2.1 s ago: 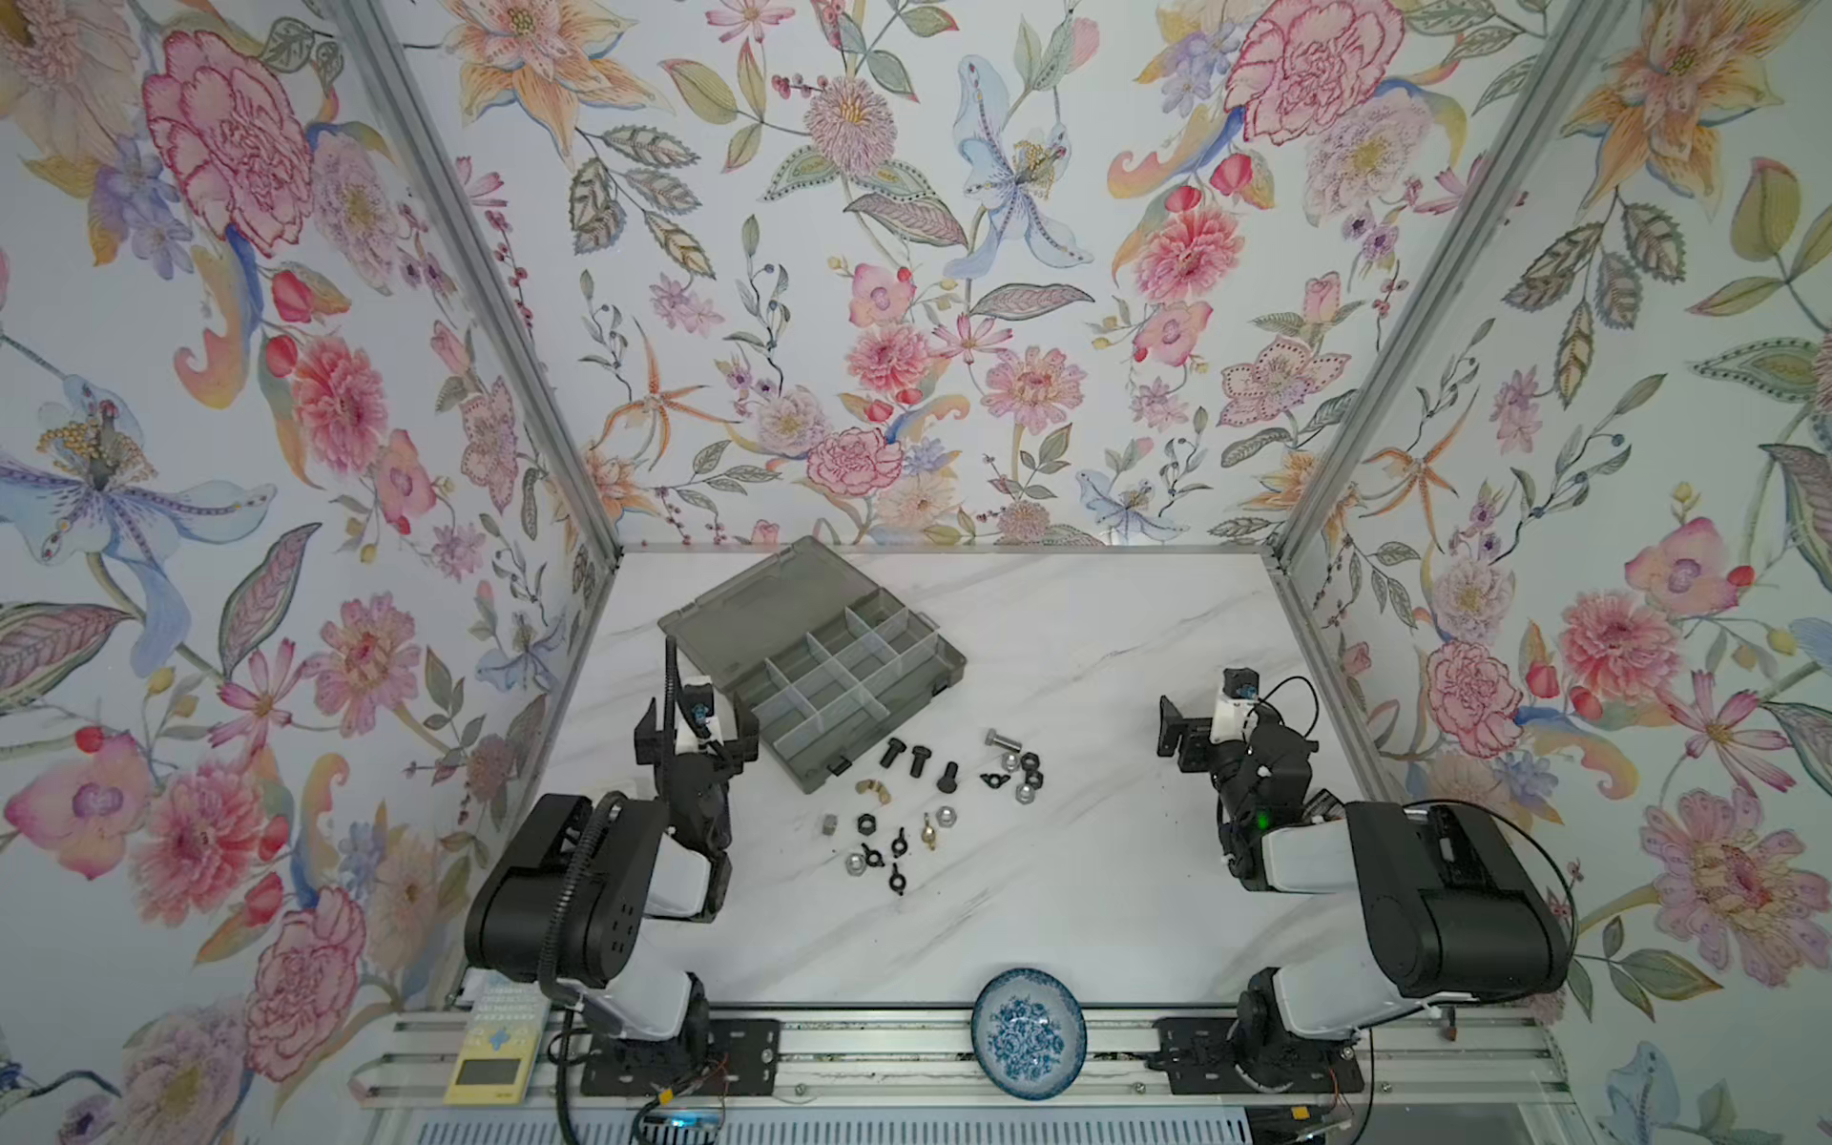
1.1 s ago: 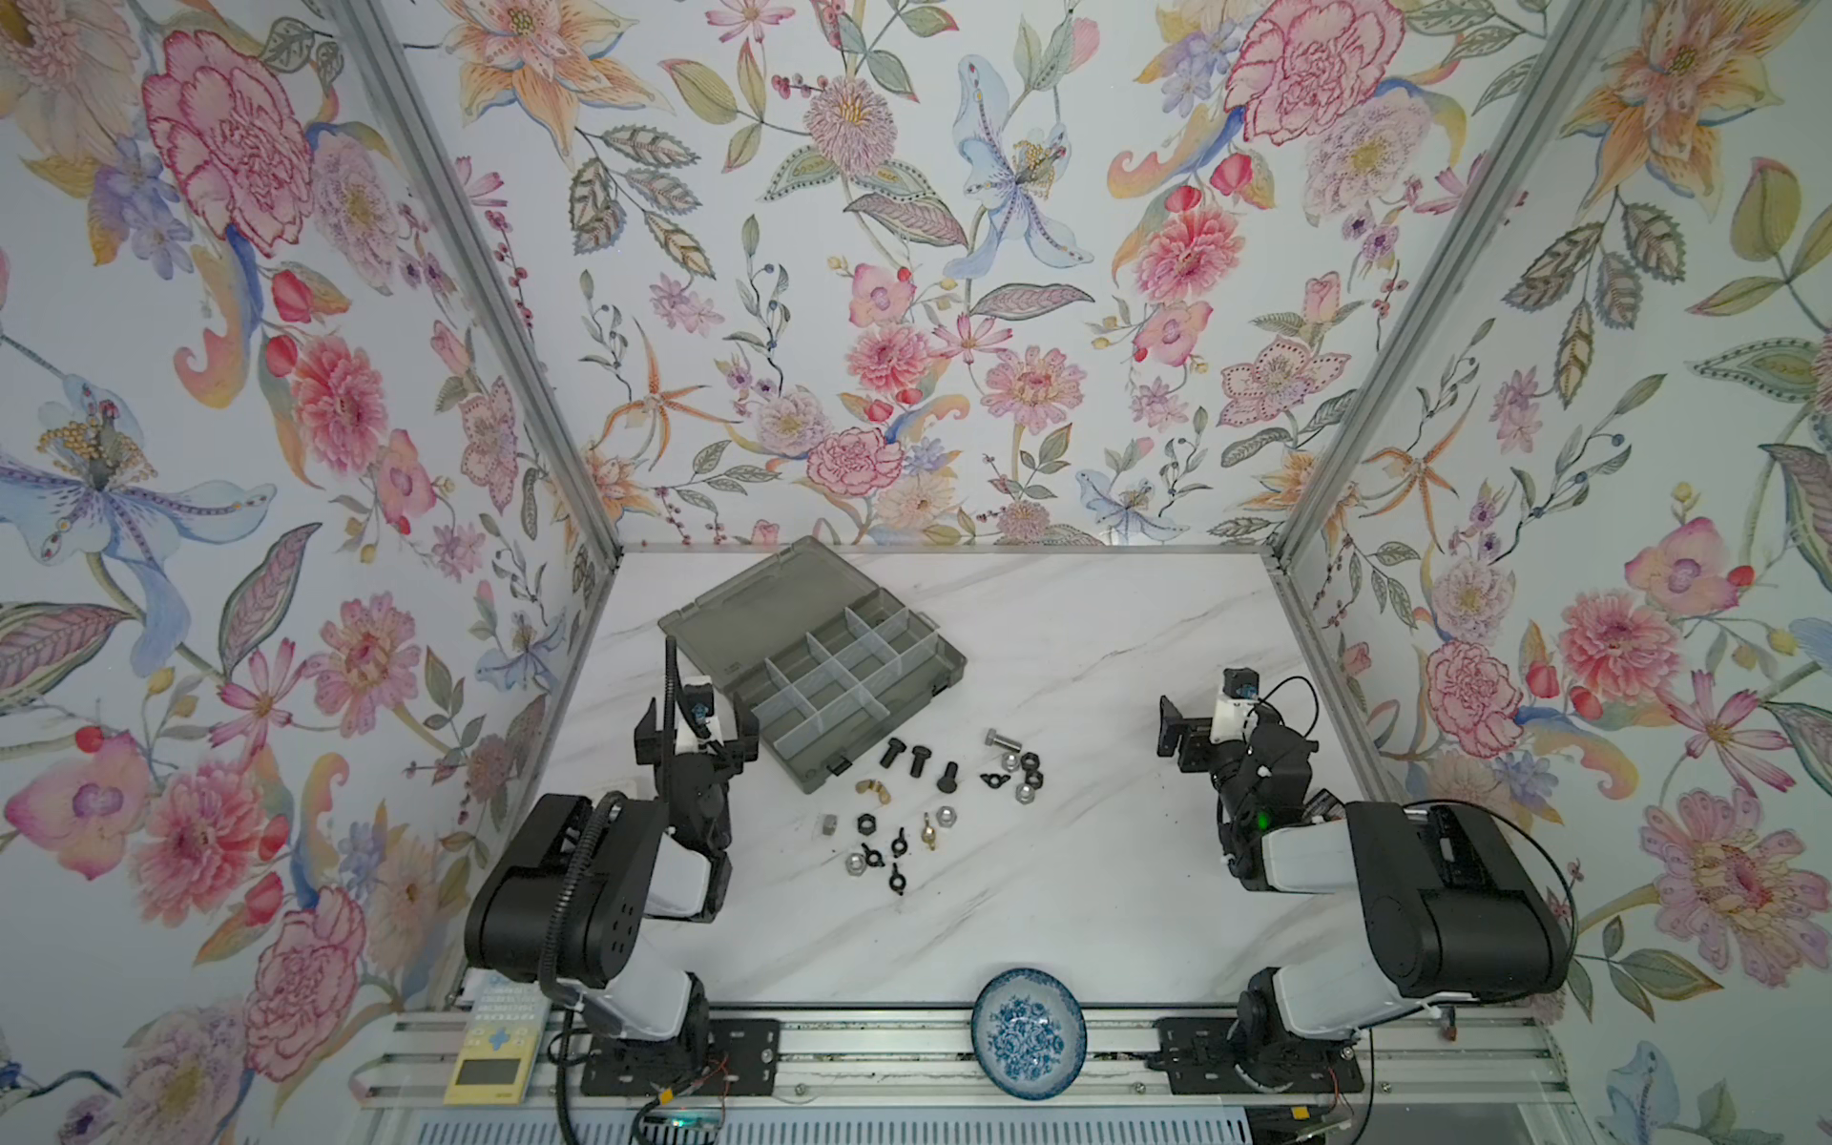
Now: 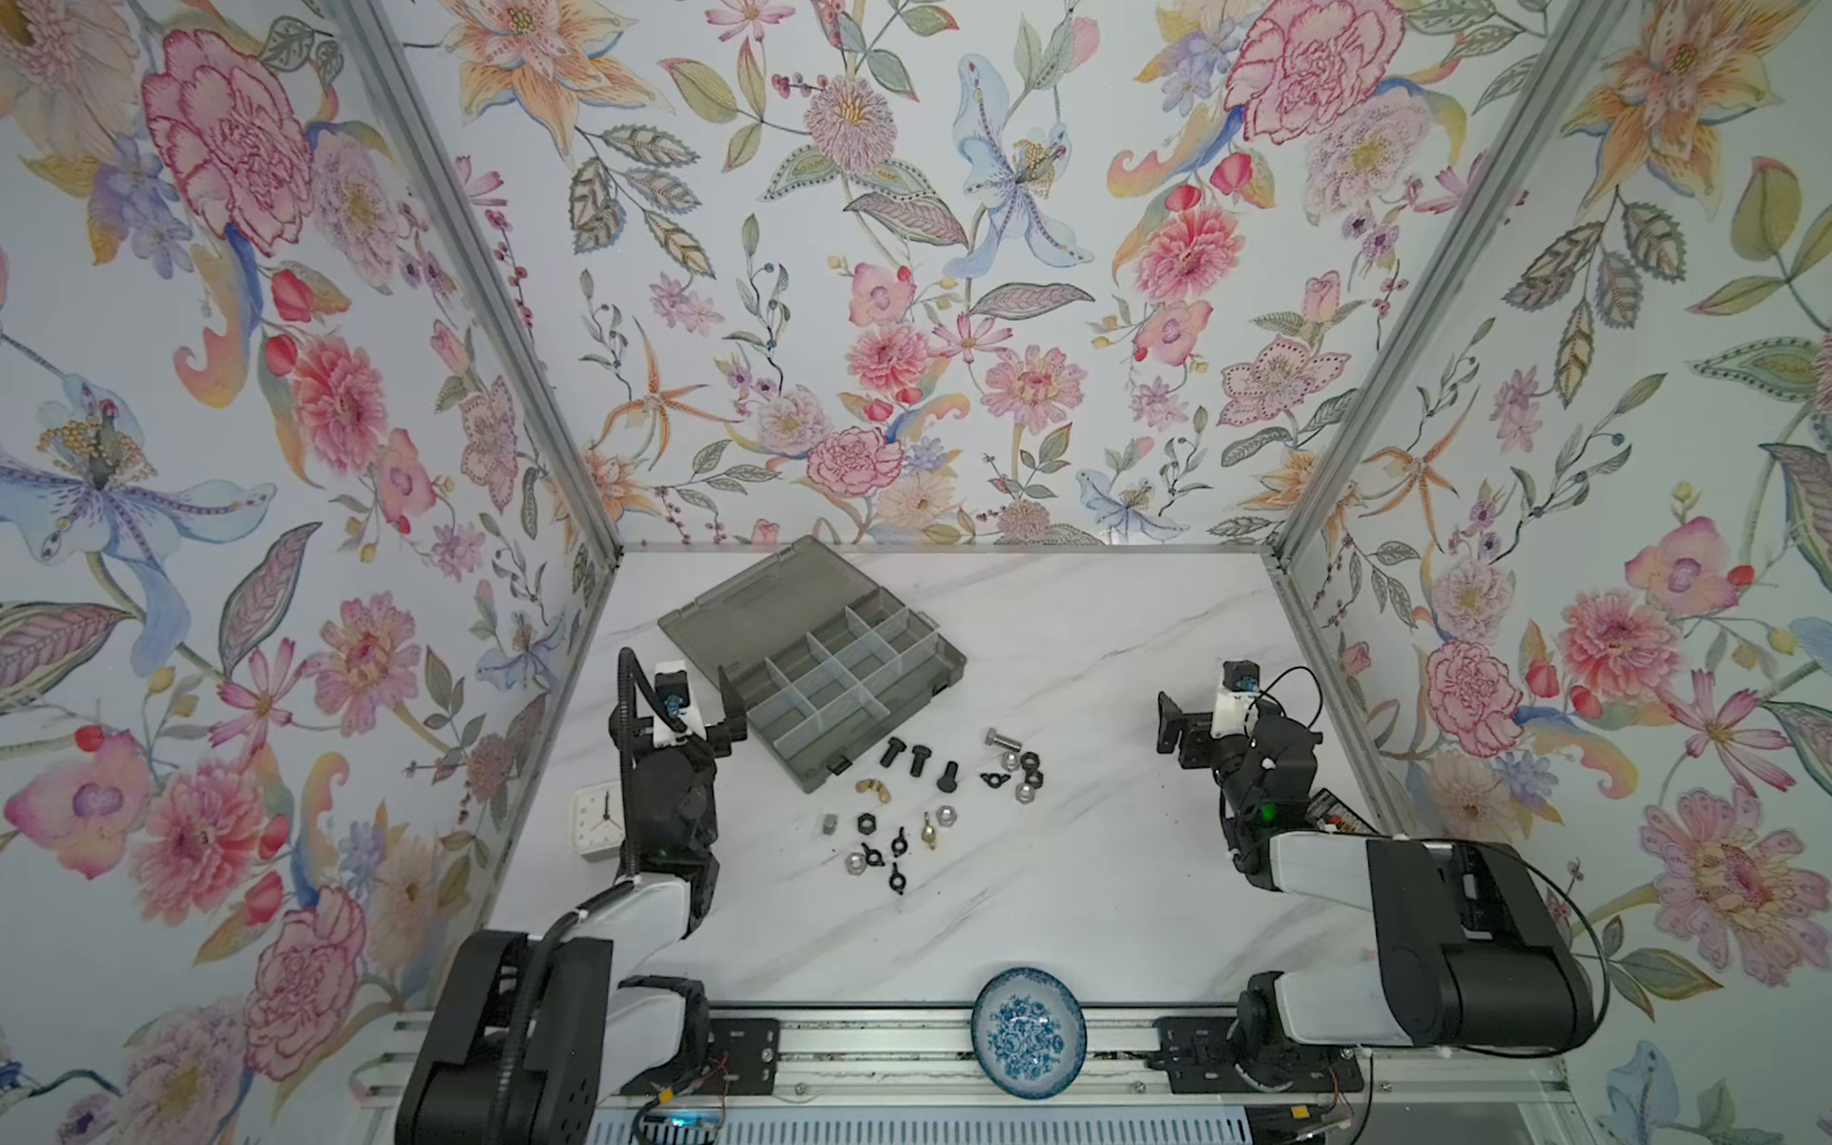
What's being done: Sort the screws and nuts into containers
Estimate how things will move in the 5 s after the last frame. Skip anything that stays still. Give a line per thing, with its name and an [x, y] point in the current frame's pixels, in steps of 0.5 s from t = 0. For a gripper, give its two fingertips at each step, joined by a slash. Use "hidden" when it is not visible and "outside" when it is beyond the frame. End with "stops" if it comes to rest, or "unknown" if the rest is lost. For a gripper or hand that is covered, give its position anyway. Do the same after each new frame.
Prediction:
robot's left gripper: [636, 680]/[719, 670] [708, 674]/[788, 667] [802, 726]/[874, 724] [810, 742]/[879, 732] [818, 749]/[884, 736] [803, 762]/[868, 746] [794, 767]/[860, 750] stops
robot's right gripper: [1161, 697]/[1232, 693] [1119, 653]/[1177, 646] [1021, 724]/[1072, 709] [989, 760]/[1036, 741] [954, 783]/[996, 755] [916, 804]/[945, 785] [909, 812]/[927, 804] [913, 812]/[927, 808] stops

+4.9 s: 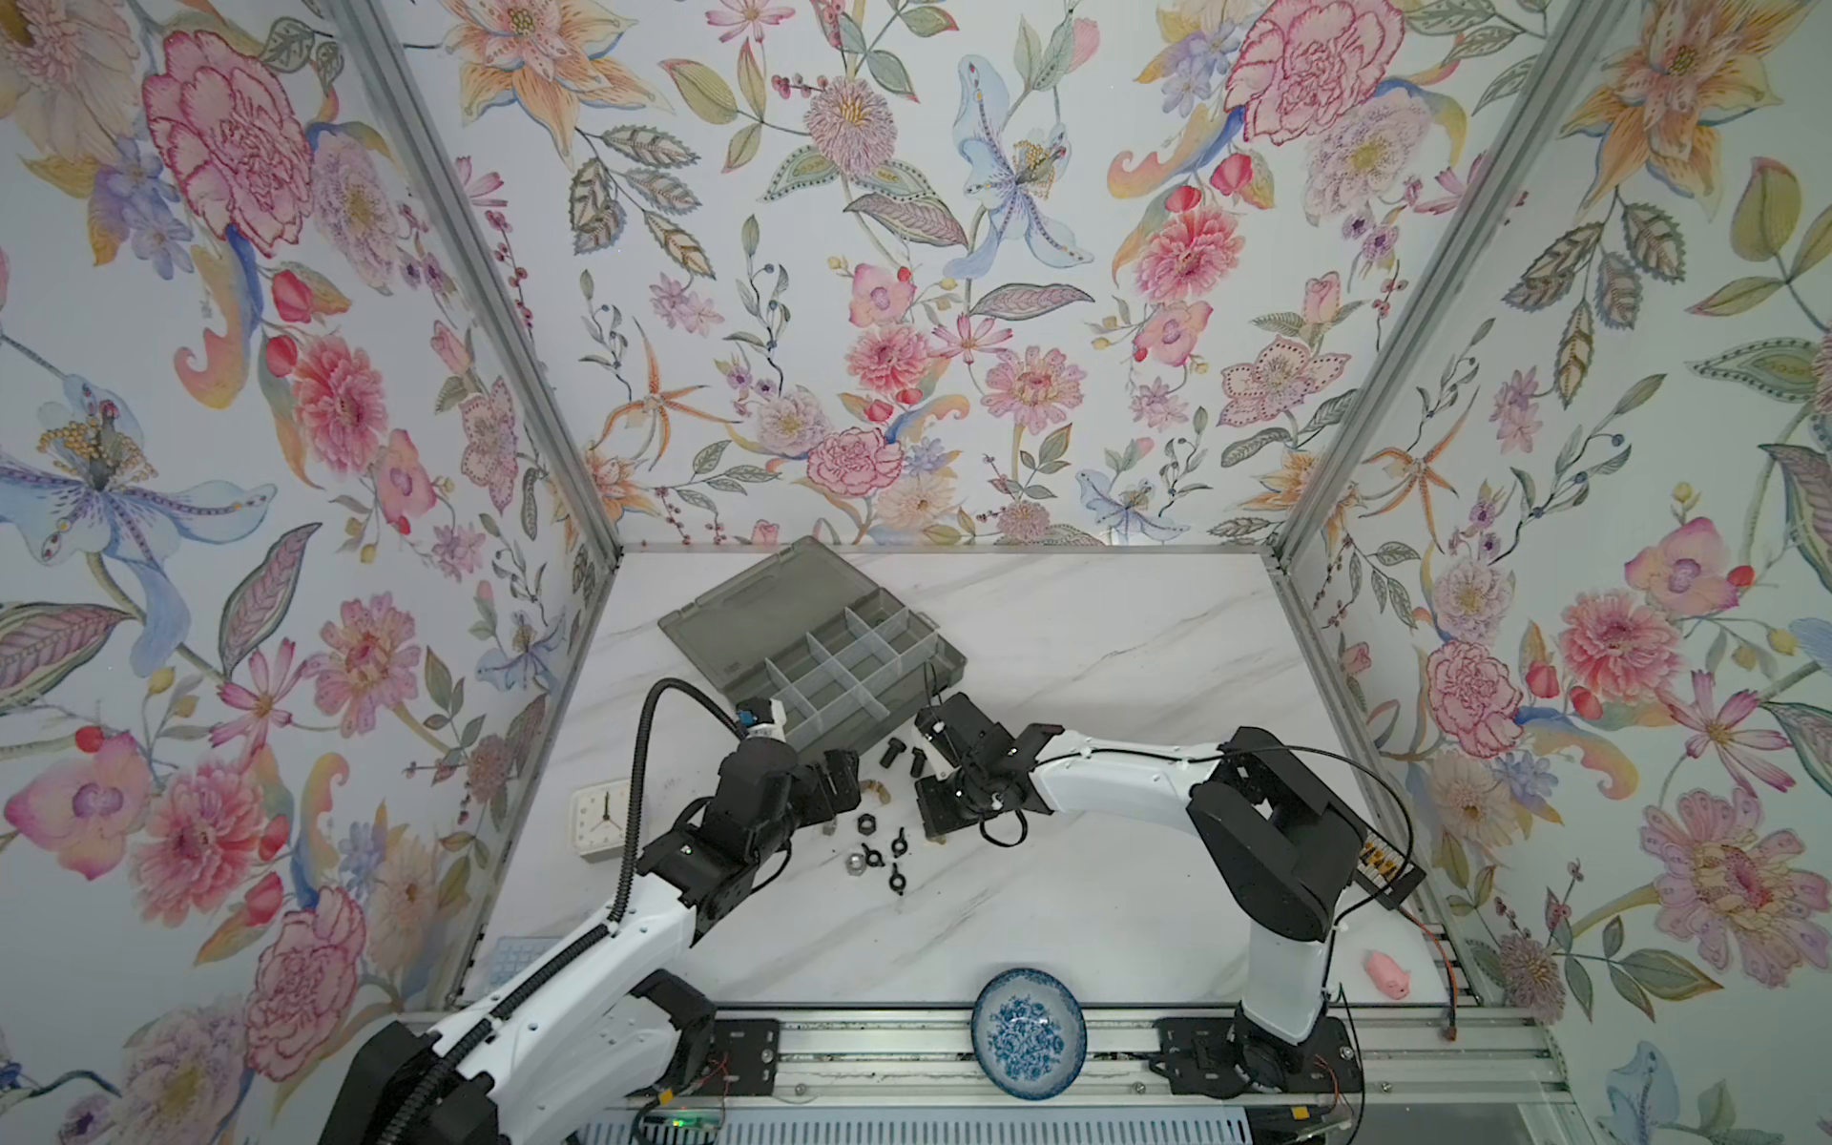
brass wing nut: [927, 833] [887, 776] [836, 727] [779, 684] [780, 693] [781, 701] [782, 710] stops
robot's left gripper: [789, 774]/[855, 756] [758, 755]/[822, 734] [758, 755]/[821, 737] [741, 749]/[805, 731] [738, 751]/[802, 733] [737, 756]/[801, 737] [736, 756]/[800, 738] [736, 756]/[799, 738] [736, 760]/[799, 741] stops
robot's right gripper: [925, 815]/[926, 815] [892, 775]/[894, 774] [818, 687]/[819, 686] [769, 666]/[771, 665] [764, 677]/[765, 676] [768, 691]/[769, 690] [769, 690]/[770, 689] [774, 689]/[775, 688] [772, 694]/[780, 688] [805, 710]/[821, 693] [855, 787]/[873, 757]

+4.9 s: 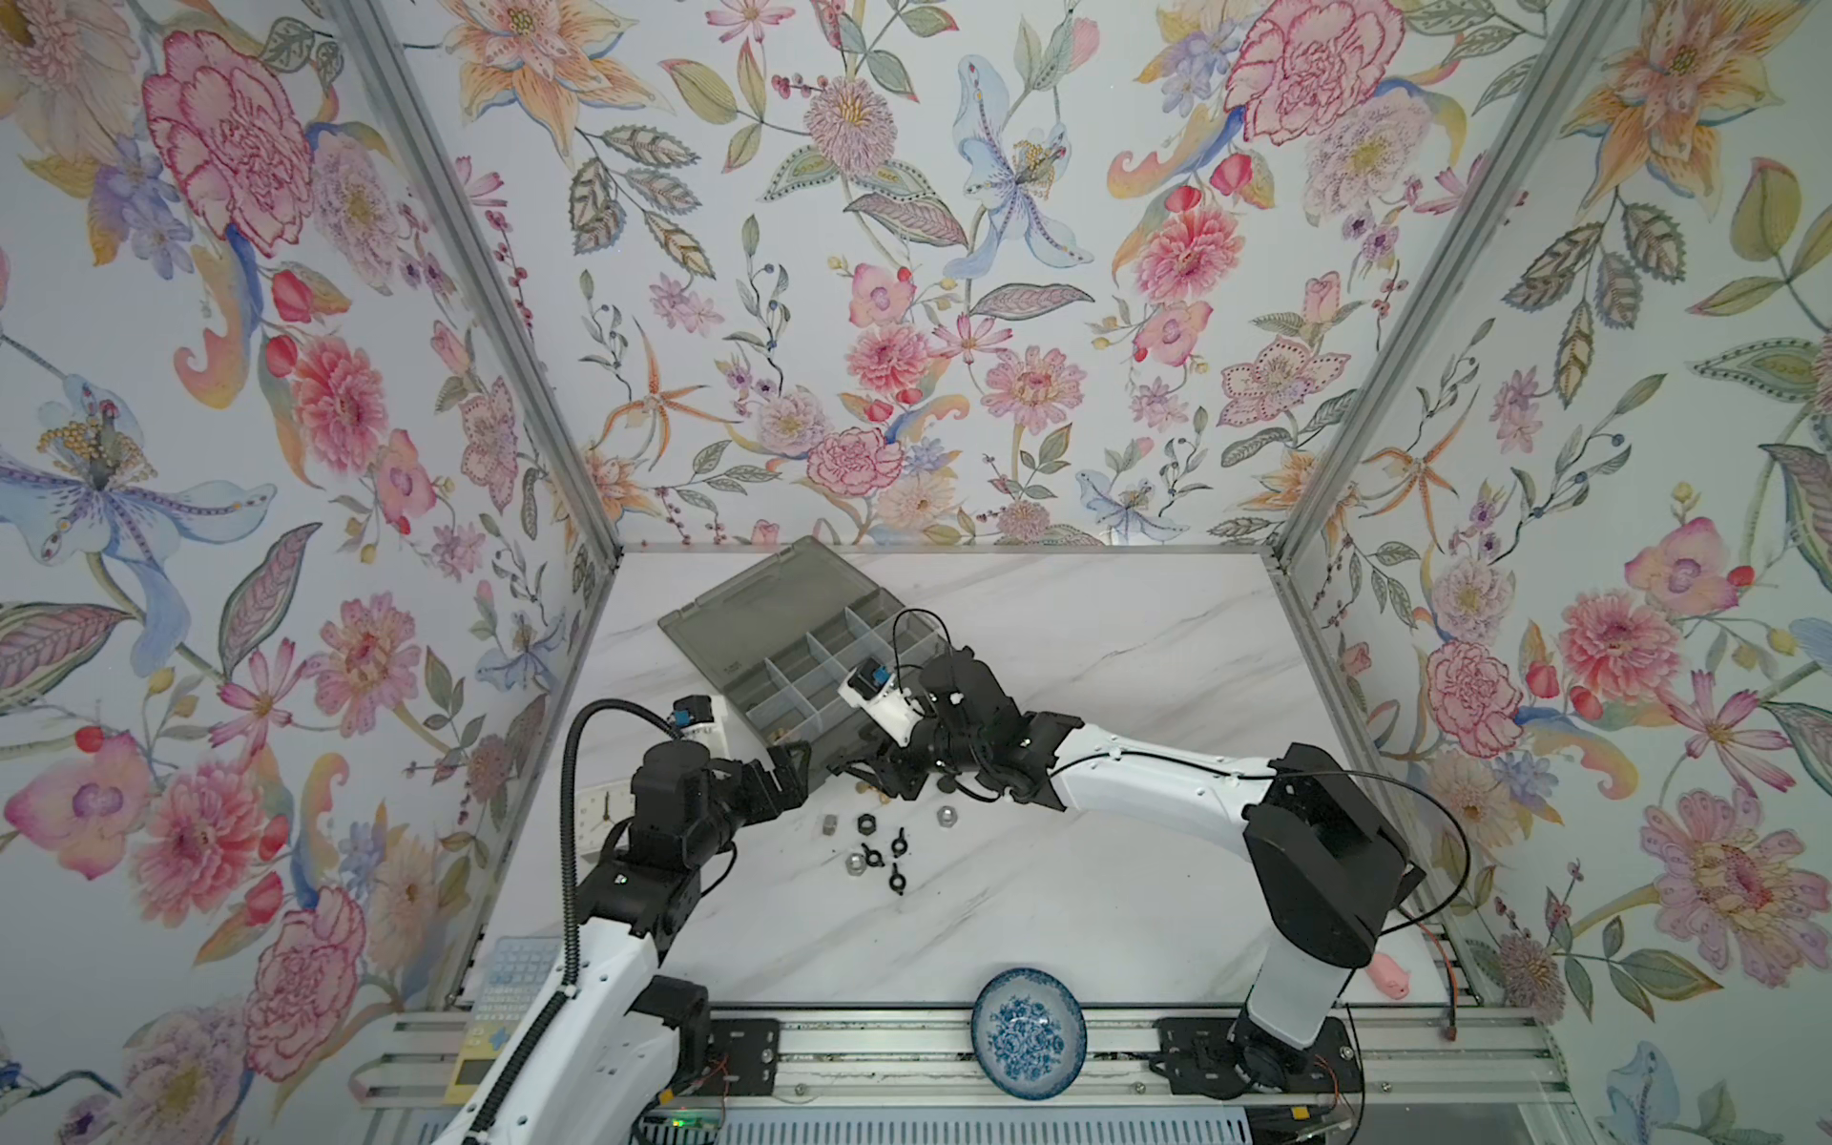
brass wing nut: [873, 787] [873, 787] [873, 787] [873, 787] [873, 787] [873, 787] [873, 787] [868, 773] [835, 729] [798, 711] [782, 707]
robot's right gripper: [841, 766]/[860, 737] [876, 804]/[891, 774] [873, 796]/[885, 772] [871, 796]/[881, 776] [870, 798]/[880, 780] [865, 795]/[875, 778] [867, 787]/[872, 779] [874, 785]/[877, 779] [840, 722]/[844, 716] [796, 702]/[800, 697] [778, 694]/[781, 689]

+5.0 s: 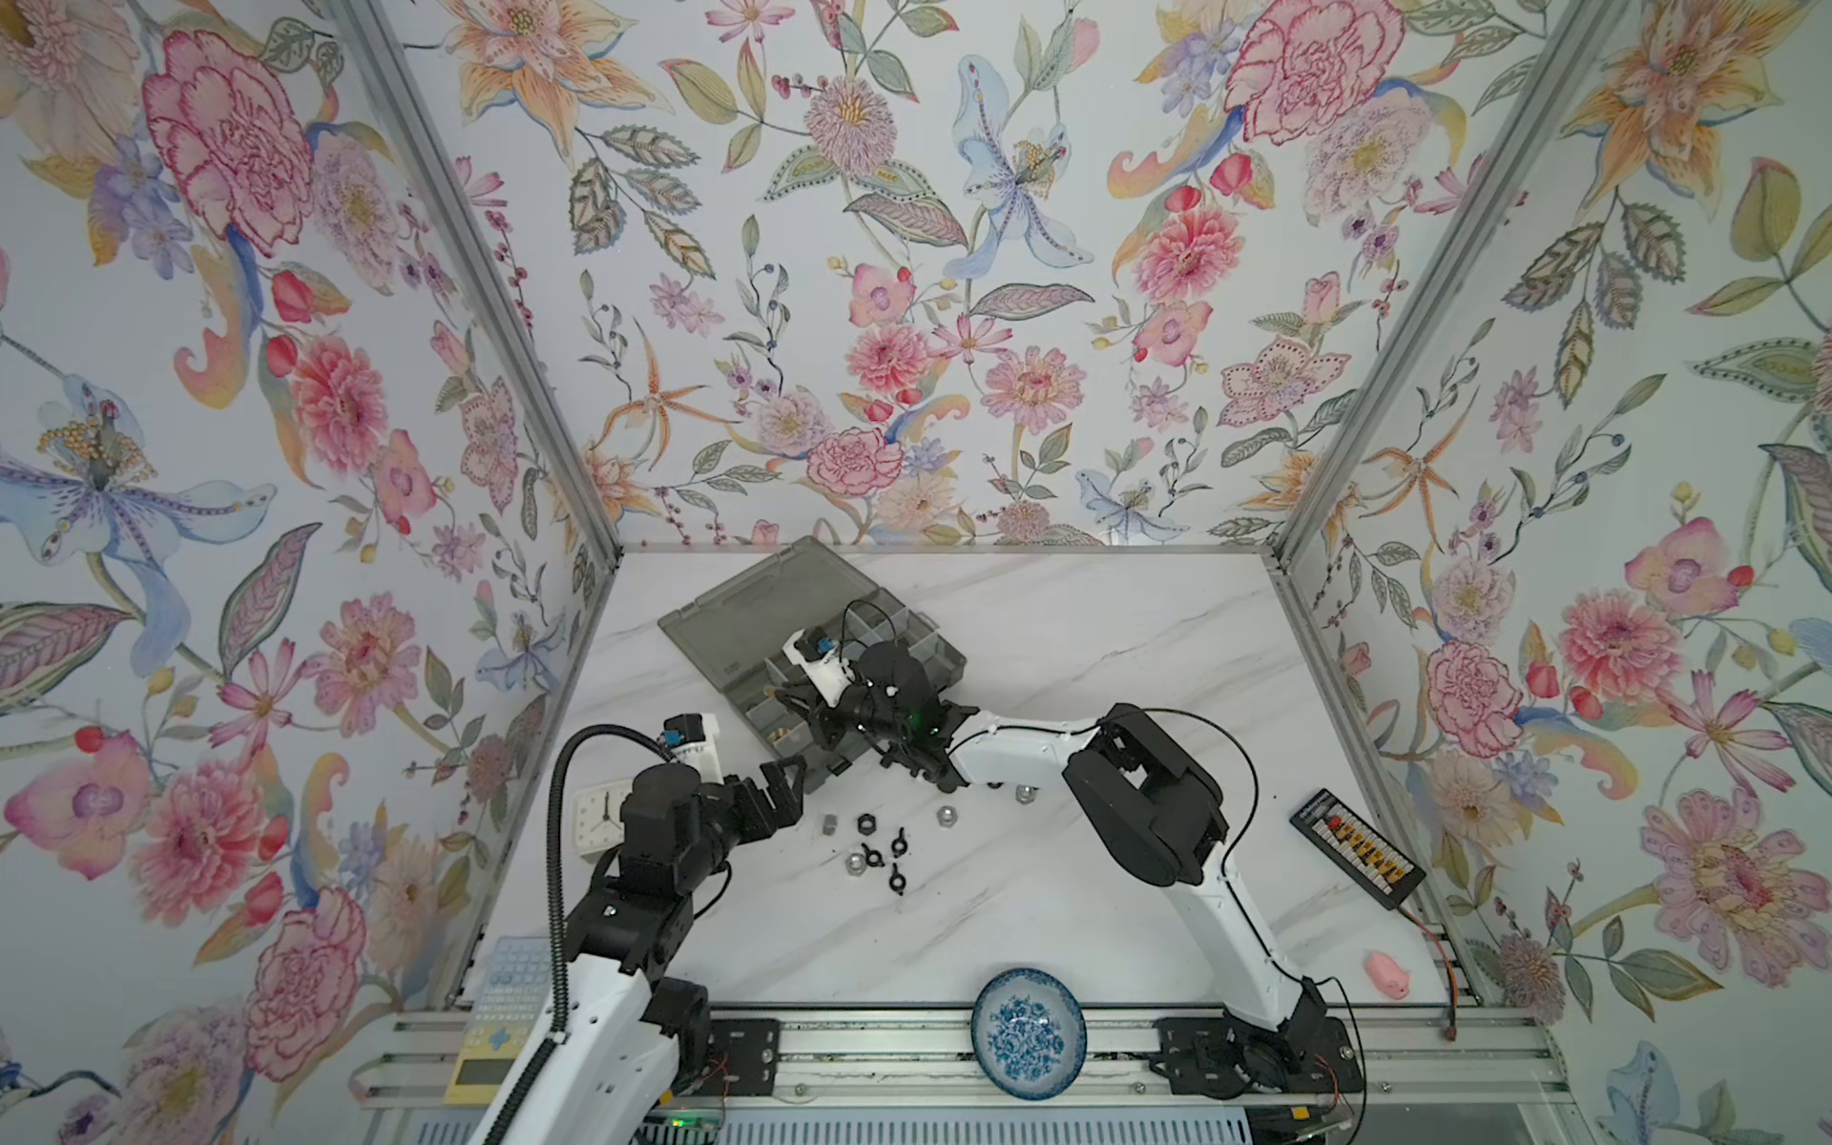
robot's left gripper: [741, 779]/[802, 762] [740, 780]/[803, 764] [740, 780]/[802, 764] [740, 780]/[802, 764] [740, 780]/[802, 764] [737, 787]/[800, 770] [734, 789]/[797, 769] [741, 798]/[805, 778] [773, 799]/[838, 785] stops
robot's right gripper: [776, 694]/[780, 690] [774, 707]/[778, 702] [775, 707]/[779, 703] [775, 708]/[780, 702] [770, 707]/[781, 695] [809, 714]/[824, 699] [843, 729]/[862, 707] [894, 771]/[915, 747] [917, 776]/[938, 754] [915, 792]/[937, 771] [902, 837]/[920, 814]

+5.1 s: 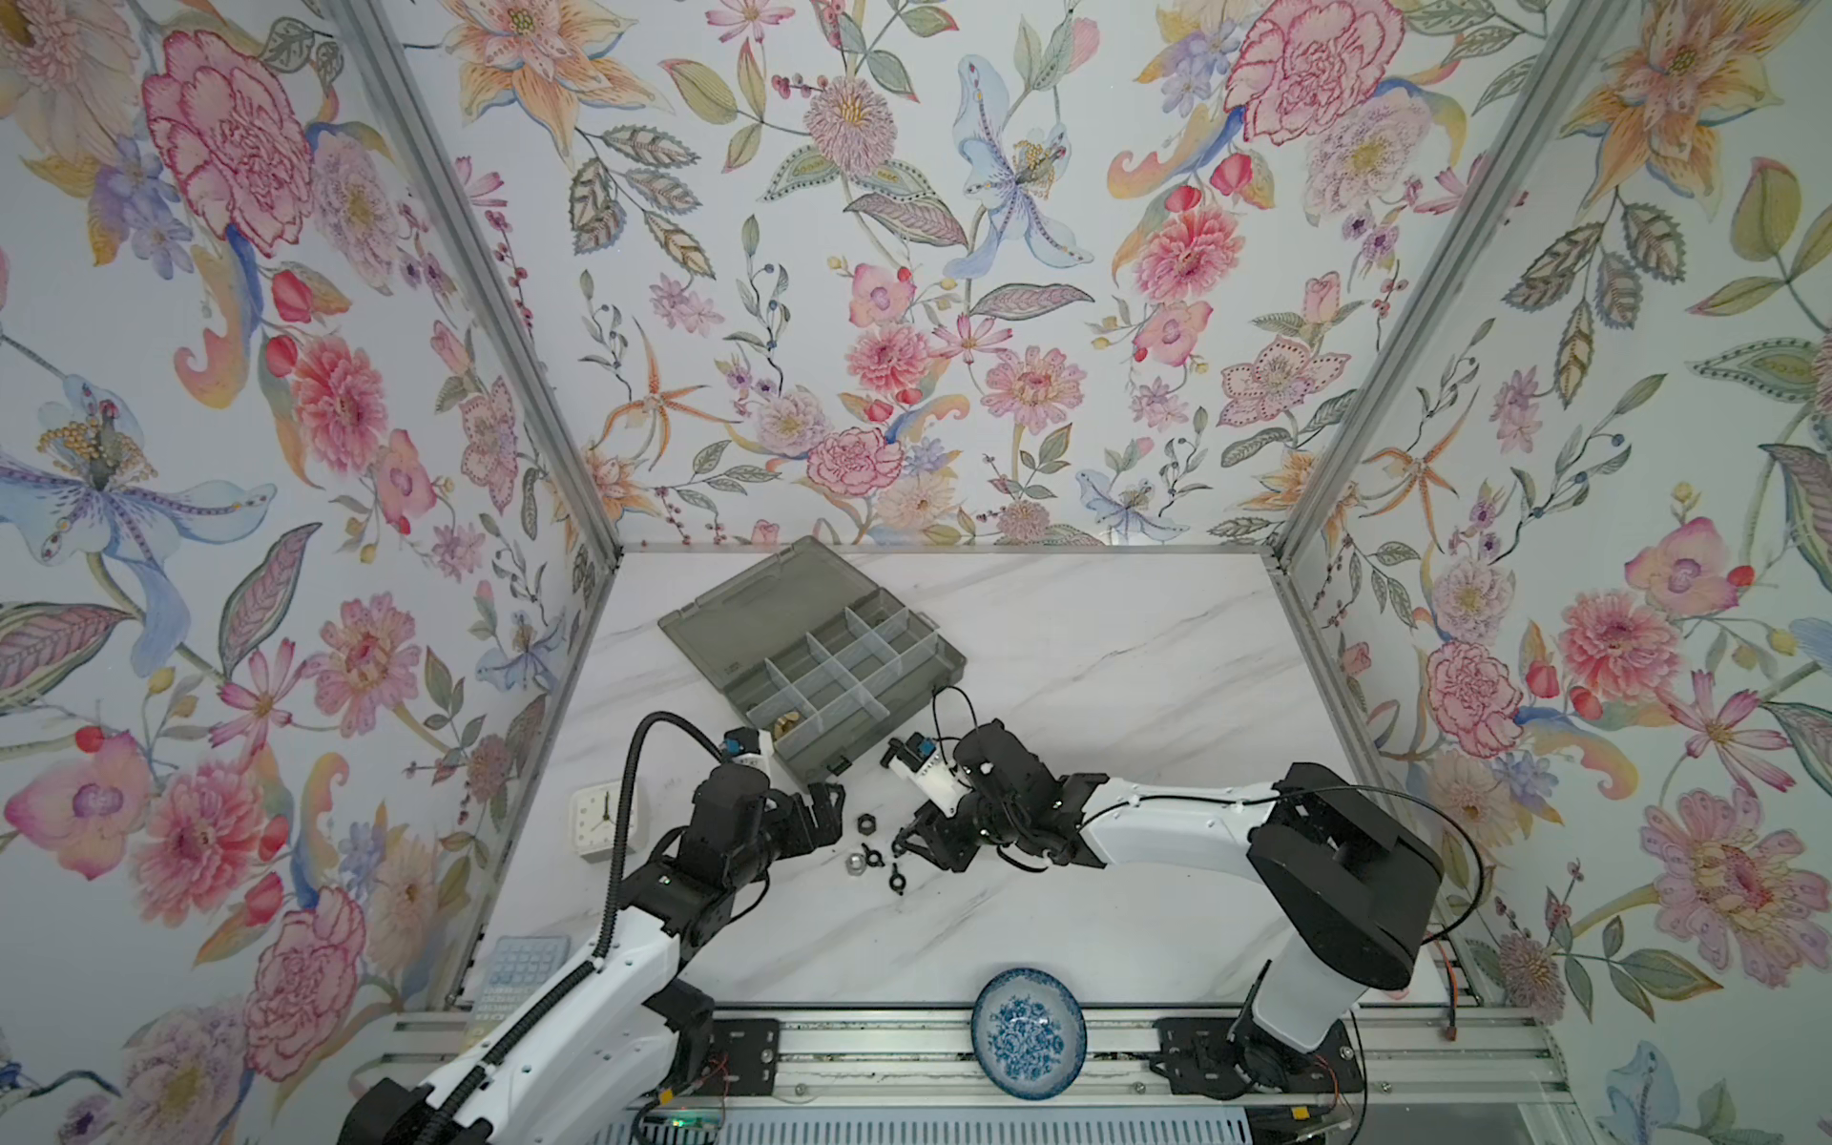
black wing nut: [873, 856] [873, 856] [873, 856] [873, 856] [873, 856] [874, 854] [876, 848] [881, 821] [884, 809] stops
black wing nut: [896, 879] [896, 879] [896, 879] [896, 879] [896, 879] [898, 877] [904, 871] [905, 844] stops
robot's right gripper: [899, 842]/[916, 819] [885, 867]/[896, 851] [883, 875]/[894, 860] [880, 872]/[891, 857] [877, 869]/[887, 855] [878, 864]/[885, 855] [880, 855]/[881, 853] [884, 824]/[885, 823] [889, 818]/[891, 817] [902, 808]/[903, 806] [895, 804]/[899, 800]

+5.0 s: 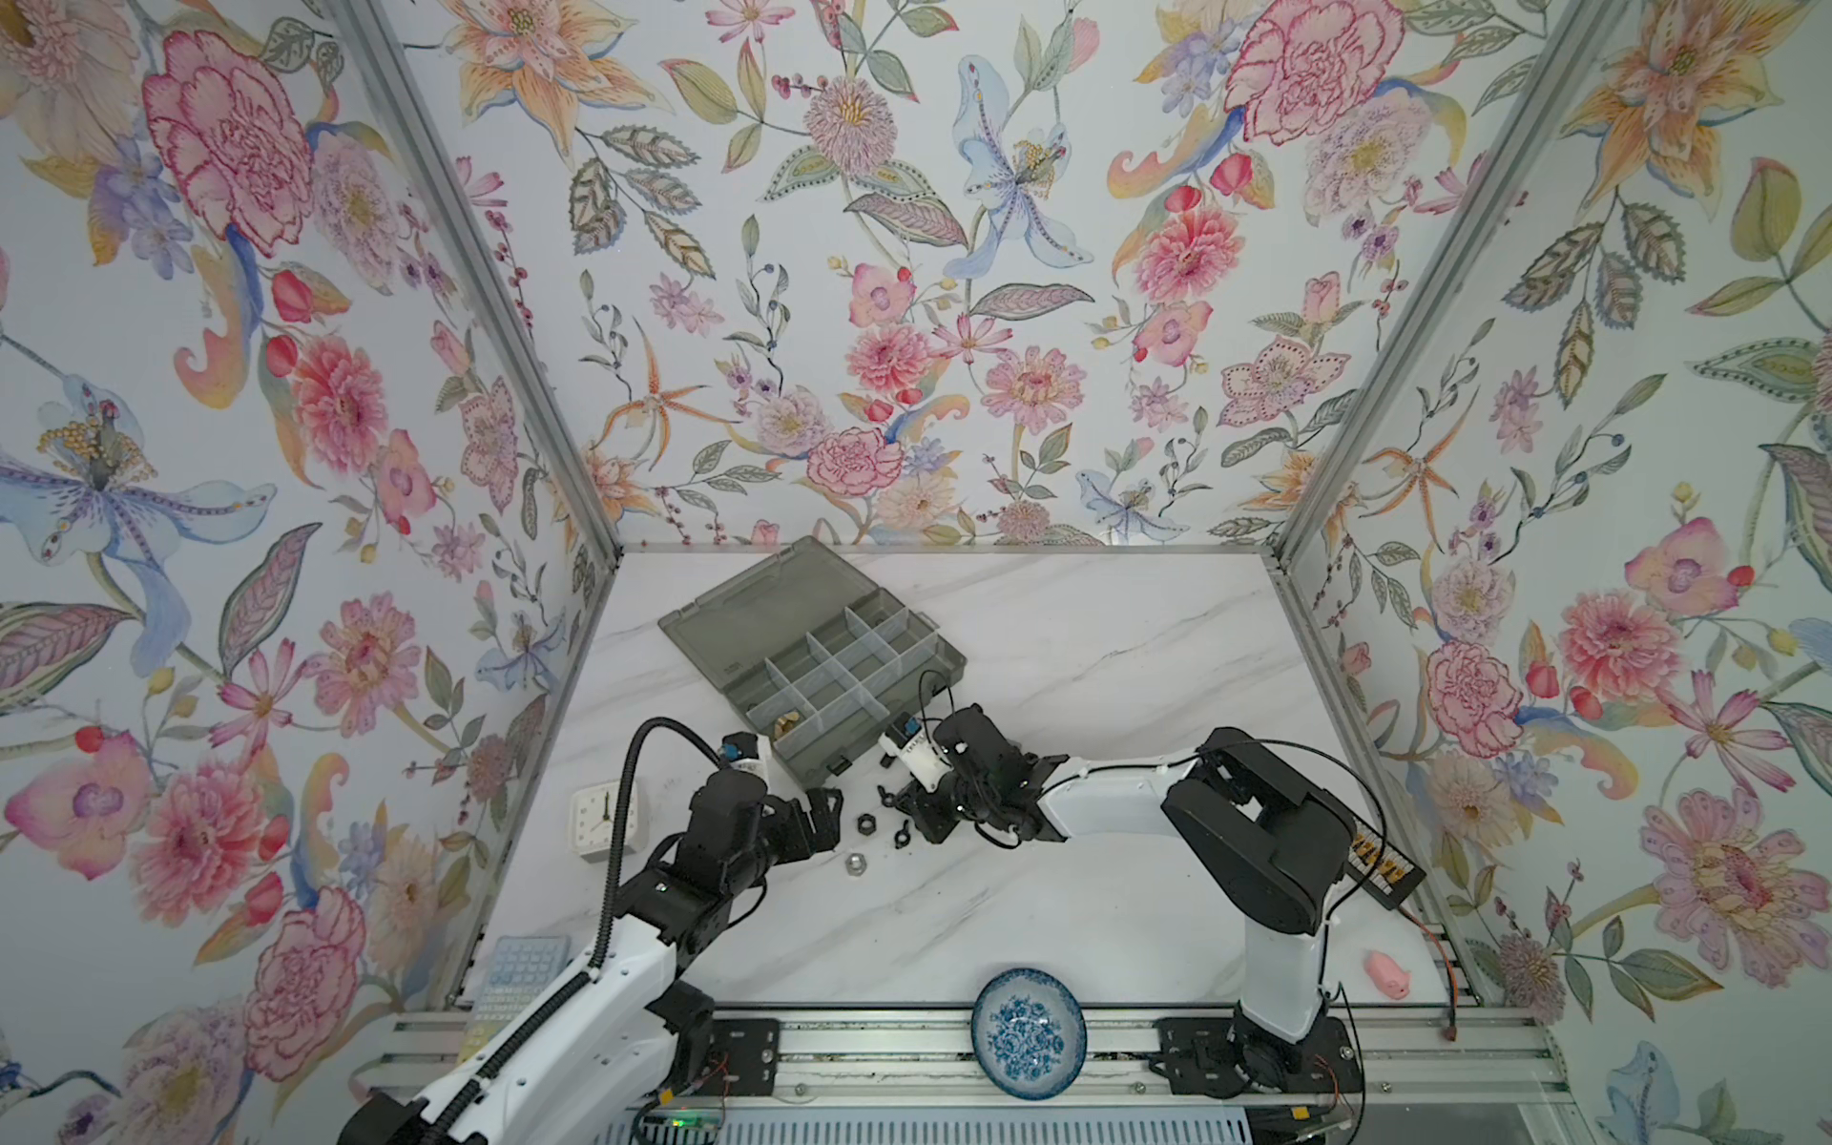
black wing nut: [890, 799] [888, 797] [887, 796] [887, 796] [887, 796] [887, 794] [875, 764] [825, 679] [828, 684] stops
robot's right gripper: [895, 803]/[899, 799] [892, 801]/[899, 794] [891, 799]/[896, 794] [886, 800]/[895, 790] [875, 795]/[887, 782] [876, 791]/[878, 788] [865, 758]/[867, 756] [813, 670]/[814, 668] [821, 671]/[823, 669] [816, 673]/[825, 665] [841, 696]/[857, 682]

